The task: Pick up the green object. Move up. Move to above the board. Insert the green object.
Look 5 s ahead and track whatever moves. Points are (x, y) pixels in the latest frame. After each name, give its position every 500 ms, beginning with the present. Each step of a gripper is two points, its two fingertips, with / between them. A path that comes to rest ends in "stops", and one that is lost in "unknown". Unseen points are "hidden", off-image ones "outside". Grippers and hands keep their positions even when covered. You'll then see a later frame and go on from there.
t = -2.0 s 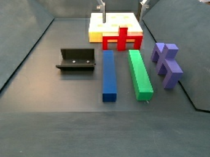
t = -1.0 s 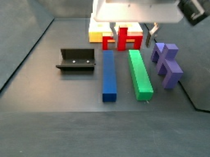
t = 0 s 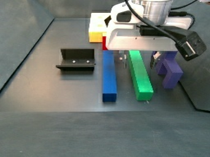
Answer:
green rectangular bar: (140, 74) (140, 74) (140, 74) (140, 74) (140, 74) (140, 74) (139, 74) (140, 75) (139, 74) (139, 69) (145, 49)
gripper: (124, 66)/(150, 67) (125, 67)/(151, 68) (124, 75)/(150, 76) (123, 74)/(149, 74) (124, 74)/(150, 74) (124, 75)/(149, 74) (131, 74)/(142, 74) (132, 76)/(144, 76) (131, 75)/(142, 75) (129, 72)/(141, 73) (131, 56)/(144, 57)

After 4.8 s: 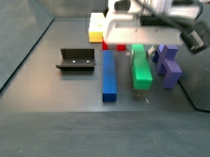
green rectangular bar: (140, 63) (151, 28) hidden hidden hidden hidden hidden (121, 0) (122, 5) (123, 13) (124, 18)
gripper: (131, 63)/(144, 63) (139, 26)/(155, 26) outside outside outside outside outside outside (116, 5)/(124, 5) (118, 14)/(126, 14) (119, 18)/(127, 18)

